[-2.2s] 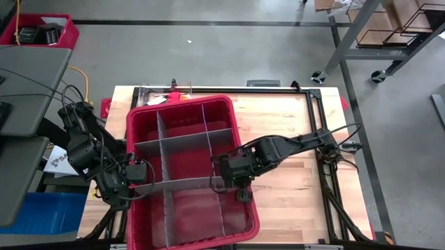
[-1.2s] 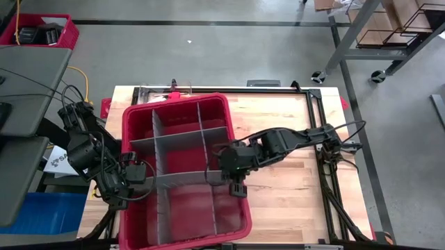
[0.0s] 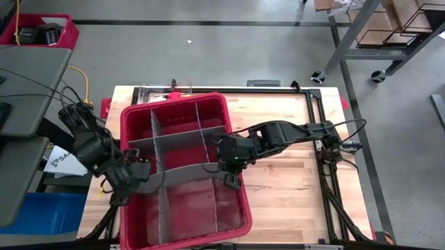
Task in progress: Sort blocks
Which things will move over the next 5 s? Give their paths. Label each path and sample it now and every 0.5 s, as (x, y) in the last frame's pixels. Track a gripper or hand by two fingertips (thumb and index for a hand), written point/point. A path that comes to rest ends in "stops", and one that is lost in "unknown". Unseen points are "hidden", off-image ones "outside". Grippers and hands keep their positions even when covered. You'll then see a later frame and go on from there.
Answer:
robot's right gripper: (221, 169)/(221, 169) (221, 169)/(221, 169) (216, 160)/(216, 160) (221, 163)/(221, 163) (225, 162)/(225, 162) (220, 163)/(220, 163) (221, 166)/(221, 166) (223, 166)/(223, 166) (223, 167)/(223, 167) (226, 172)/(226, 172) (227, 173)/(227, 173)

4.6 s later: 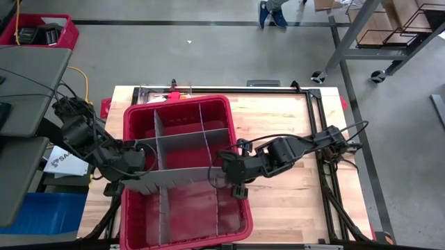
robot's left gripper: (139, 179)/(139, 179) (143, 180)/(143, 180) (144, 181)/(144, 181) (147, 182)/(146, 187) (146, 184)/(143, 194) (145, 174)/(142, 185) (148, 168)/(146, 179) (119, 193)/(118, 203) (108, 206)/(108, 207) (117, 224)/(117, 224) (127, 224)/(127, 224)
robot's right gripper: (225, 172)/(225, 172) (227, 173)/(227, 173) (227, 174)/(227, 174) (224, 178)/(225, 173) (218, 179)/(219, 170) (213, 194)/(212, 186) (224, 211)/(224, 211) (219, 204)/(219, 204) (218, 204)/(218, 204) (218, 205)/(218, 205) (214, 207)/(214, 207)

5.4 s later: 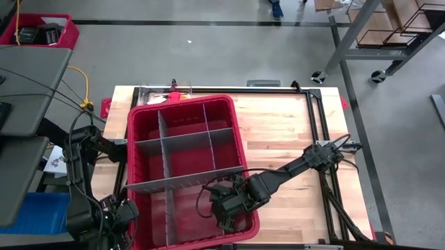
robot's left gripper: (127, 224)/(127, 224) (127, 223)/(127, 223) (117, 230)/(117, 230) (145, 225)/(145, 225) (179, 207)/(179, 207) (168, 218)/(168, 218) (158, 224)/(158, 224) (162, 190)/(162, 190) (158, 192)/(158, 192) (157, 193)/(157, 193) (160, 189)/(160, 189)
robot's right gripper: (220, 203)/(220, 203) (215, 200)/(215, 200) (200, 192)/(200, 192) (209, 194)/(209, 194) (213, 198)/(213, 198) (215, 199)/(215, 199) (214, 200)/(214, 200) (209, 175)/(209, 175) (214, 174)/(214, 174) (210, 184)/(210, 184) (227, 206)/(227, 206)

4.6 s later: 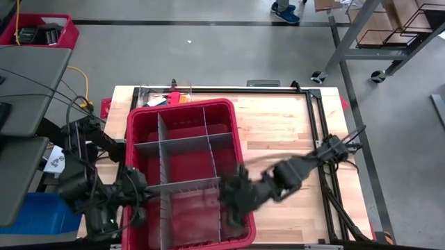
red compartment bin: (186, 176) (186, 175) (186, 174) (187, 172) (189, 169) (189, 168) (189, 169) (190, 168) (190, 168) (188, 169) (186, 169)
gray slotted divider: (185, 186) (185, 185) (186, 183) (188, 180) (191, 176) (191, 175) (191, 176) (192, 176) (192, 176) (189, 177) (187, 177)
robot's left gripper: (157, 194)/(157, 194) (161, 188)/(161, 188) (161, 188)/(161, 188) (161, 187)/(161, 187) (163, 183)/(163, 183) (166, 180)/(166, 180) (169, 173)/(169, 173) (169, 177)/(169, 177) (169, 178)/(169, 178) (172, 171)/(172, 171) (169, 170)/(169, 170)
robot's right gripper: (216, 197)/(216, 197) (225, 205)/(225, 205) (213, 201)/(213, 201) (220, 193)/(220, 193) (220, 181)/(220, 181) (215, 190)/(215, 190) (208, 163)/(208, 163) (211, 171)/(211, 171) (221, 176)/(221, 176) (224, 173)/(224, 173) (219, 185)/(219, 185)

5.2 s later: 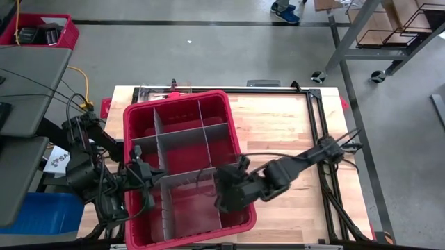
red compartment bin: (186, 169) (186, 169) (186, 169) (184, 169) (183, 169) (181, 169) (180, 169) (180, 169) (185, 168) (211, 165) (221, 165)
gray slotted divider: (187, 178) (187, 179) (187, 180) (185, 180) (183, 180) (181, 180) (180, 180) (180, 181) (185, 180) (212, 176) (223, 174)
robot's left gripper: (168, 172)/(168, 172) (166, 176)/(166, 176) (164, 180)/(164, 180) (166, 180)/(166, 180) (164, 185)/(164, 185) (160, 181)/(160, 181) (153, 174)/(153, 174) (138, 135)/(138, 135) (141, 146)/(141, 146) stops
robot's right gripper: (214, 180)/(214, 180) (212, 170)/(212, 170) (211, 173)/(211, 173) (204, 173)/(204, 173) (206, 166)/(206, 166) (220, 167)/(220, 167) (218, 159)/(218, 159) (212, 104)/(212, 104) (219, 118)/(219, 118) (246, 96)/(246, 96) (251, 89)/(251, 89)

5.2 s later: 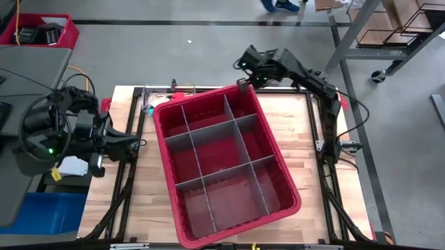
human hand on the left: outside outside outside (145, 242)/(132, 232) (140, 237)/(125, 226) (135, 230)/(119, 219) (135, 231)/(125, 219) (137, 237)/(131, 225) stops
robot's left gripper: (139, 139)/(139, 139) (127, 74)/(131, 79) (178, 62)/(187, 72) (176, 51)/(184, 53) (153, 70)/(161, 72) (146, 81)/(154, 81) (157, 73)/(163, 75) (165, 77)/(169, 82) (165, 83)/(167, 88) (166, 89)/(166, 90) (167, 81)/(167, 81)
robot's right gripper: (255, 84)/(255, 84) (258, 85)/(258, 85) (244, 82)/(244, 82) (242, 85)/(242, 85) (240, 84)/(240, 84) (237, 87)/(237, 87) stops

